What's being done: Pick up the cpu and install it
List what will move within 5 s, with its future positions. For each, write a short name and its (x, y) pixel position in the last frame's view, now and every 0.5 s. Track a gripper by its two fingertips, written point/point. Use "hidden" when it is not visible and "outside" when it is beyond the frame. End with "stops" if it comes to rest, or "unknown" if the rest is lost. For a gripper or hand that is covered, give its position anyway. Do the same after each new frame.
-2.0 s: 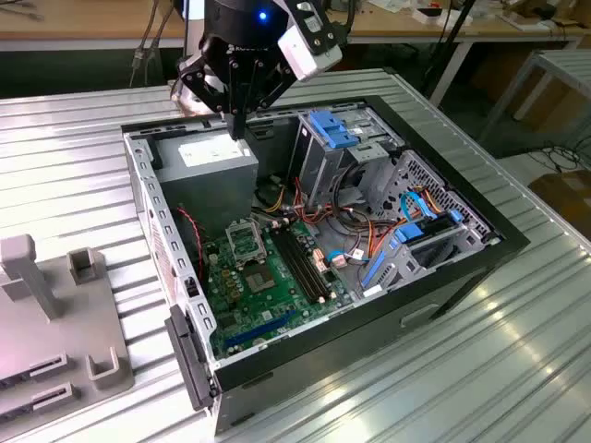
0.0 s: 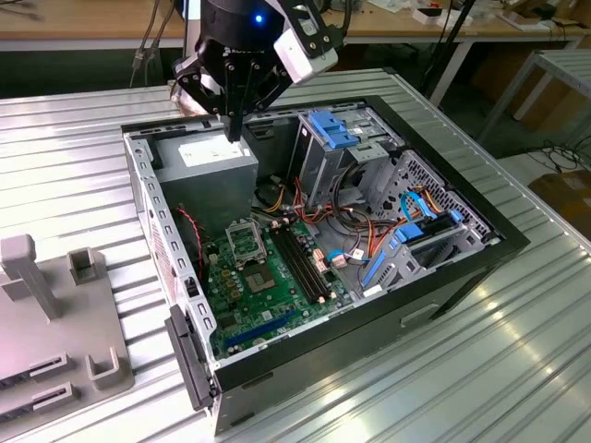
gripper: (232, 137)/(232, 137) (232, 137)/(231, 137) (231, 138)/(230, 138) (229, 139)/(228, 139) (227, 141)/(226, 141) (226, 141)/(225, 141) (224, 142)/(223, 142) (222, 142)/(222, 142) stops

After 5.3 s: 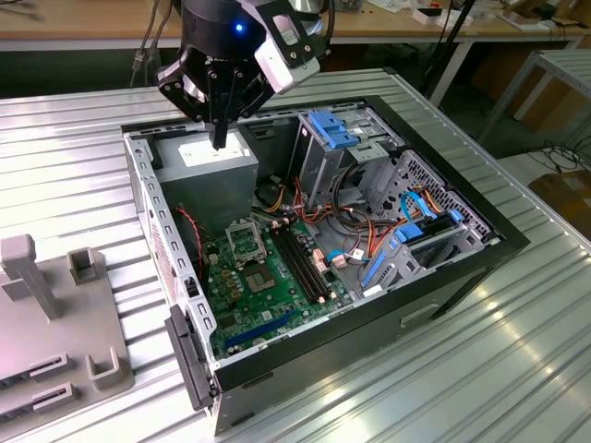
gripper: (218, 144)/(217, 144) (217, 144)/(217, 144) (215, 144)/(215, 144) (213, 145)/(212, 145) (211, 145)/(210, 145) (208, 146)/(207, 146) (206, 146)/(205, 147) (204, 147)/(203, 147) (201, 148)/(201, 148) (198, 148)/(198, 148) (197, 149)/(196, 149)

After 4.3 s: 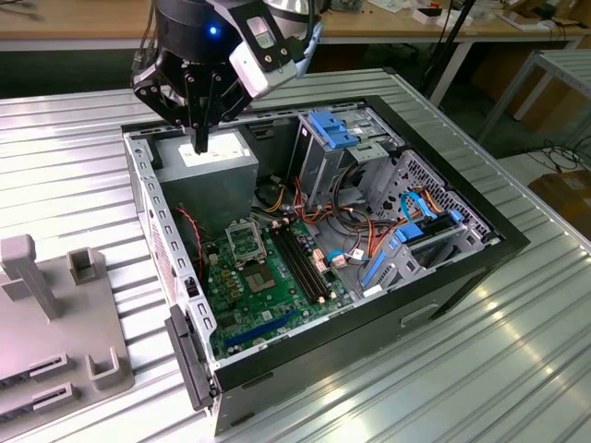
gripper: (200, 148)/(199, 148) (197, 149)/(197, 149) (195, 149)/(195, 149) (192, 150)/(191, 150) (190, 151)/(189, 151) (187, 152)/(186, 152) (183, 152)/(183, 152) (176, 154)/(176, 154) (171, 155)/(170, 155) (167, 156)/(167, 156) (163, 157)/(163, 157)

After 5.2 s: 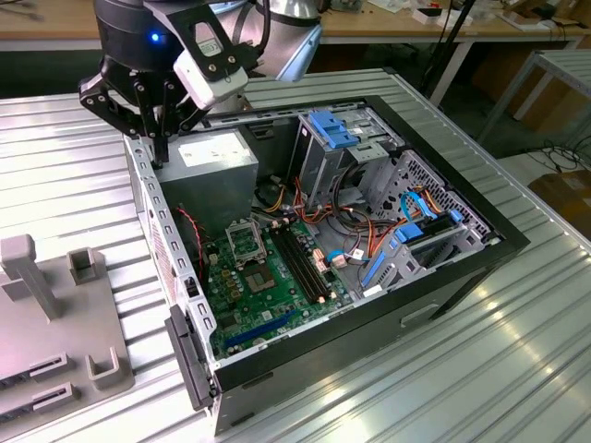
gripper: (161, 157)/(161, 157) (158, 158)/(157, 158) (153, 159)/(153, 159) (151, 160)/(150, 160) (148, 160)/(148, 160) (146, 161)/(146, 161) (143, 161)/(143, 161) (140, 162)/(139, 162) (137, 163)/(136, 163) (132, 164)/(131, 164) (125, 166)/(124, 166)

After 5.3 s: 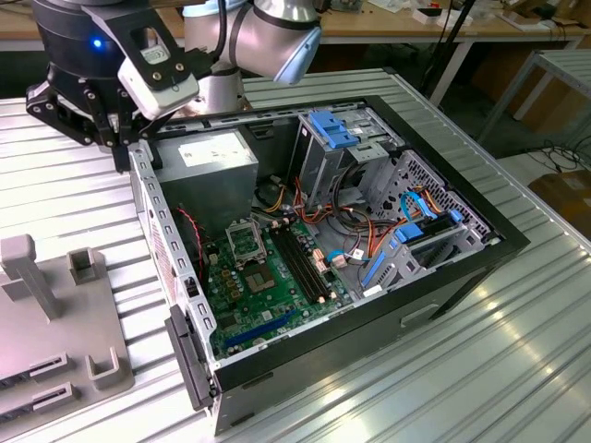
gripper: (123, 166)/(122, 166) (119, 167)/(118, 167) (115, 168)/(114, 168) (112, 169)/(111, 169) (108, 170)/(107, 170) (106, 170)/(105, 170) (103, 171)/(103, 171) (101, 171)/(100, 171) (99, 172)/(98, 172) (96, 173)/(95, 173) (92, 174)/(91, 174)

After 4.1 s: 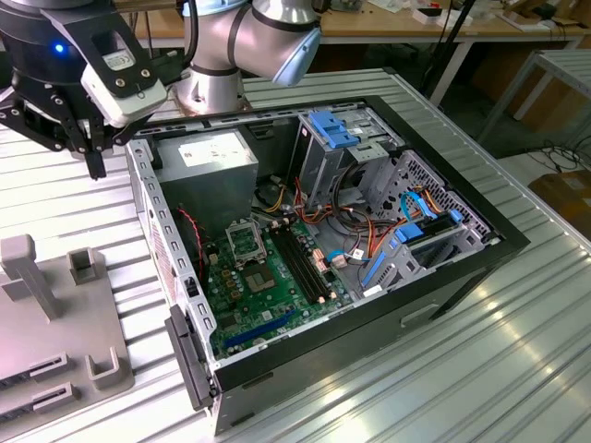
gripper: (98, 172)/(98, 172) (95, 173)/(94, 173) (91, 174)/(91, 174) (88, 174)/(88, 174) (84, 175)/(83, 175) (81, 176)/(80, 176) (78, 177)/(77, 177) (73, 178)/(72, 178) (69, 179)/(69, 179) stops

